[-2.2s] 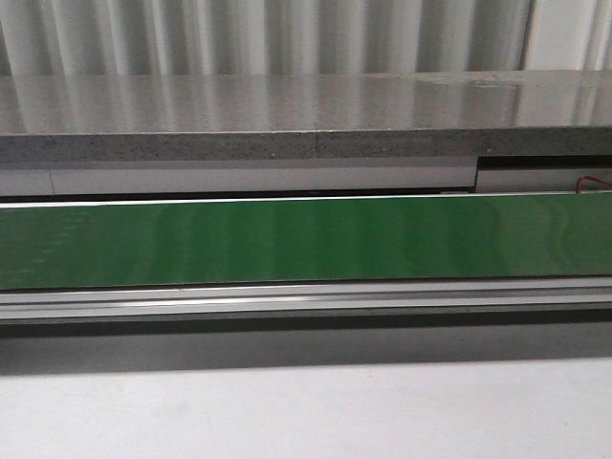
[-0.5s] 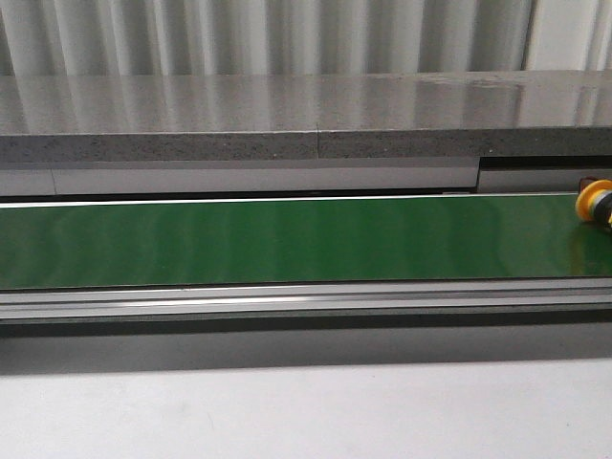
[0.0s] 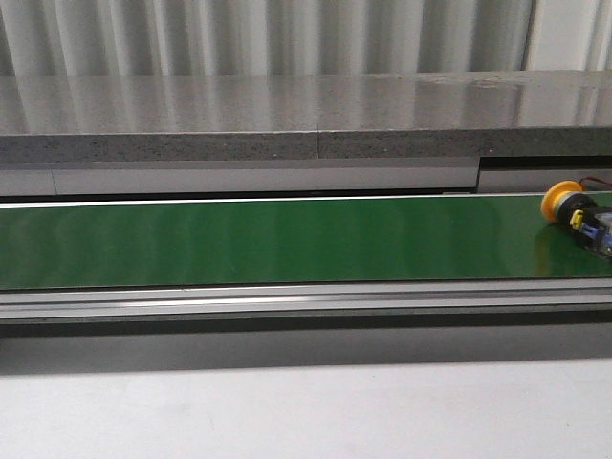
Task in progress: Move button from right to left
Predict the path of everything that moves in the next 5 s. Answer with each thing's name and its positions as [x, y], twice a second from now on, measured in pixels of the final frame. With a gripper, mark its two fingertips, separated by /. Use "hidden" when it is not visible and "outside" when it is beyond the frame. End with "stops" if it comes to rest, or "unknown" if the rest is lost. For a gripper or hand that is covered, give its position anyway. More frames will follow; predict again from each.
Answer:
push button with yellow cap and blue base: [583, 218] [562, 224] [525, 225] [489, 226] [449, 227] [410, 228] [372, 228] [335, 229] [297, 229] [283, 222] [199, 120]
robot's left gripper: outside outside outside outside outside outside [2, 136]/[73, 126] [191, 191]/[262, 185] [267, 261]/[338, 254] [273, 280]/[322, 277] [197, 161]/[245, 161]

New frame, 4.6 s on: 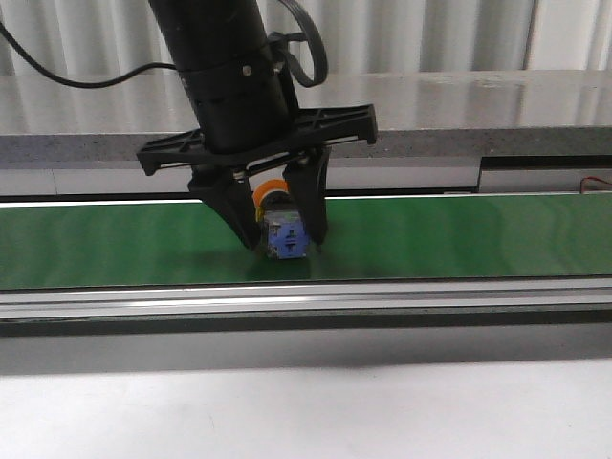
push button with yellow cap and blue base: [281, 220] [178, 95] [8, 73] hidden hidden hidden hidden hidden hidden hidden hidden
robot's left gripper: [271, 272]/[318, 269] [156, 140]/[204, 141] outside outside outside outside outside outside outside outside outside

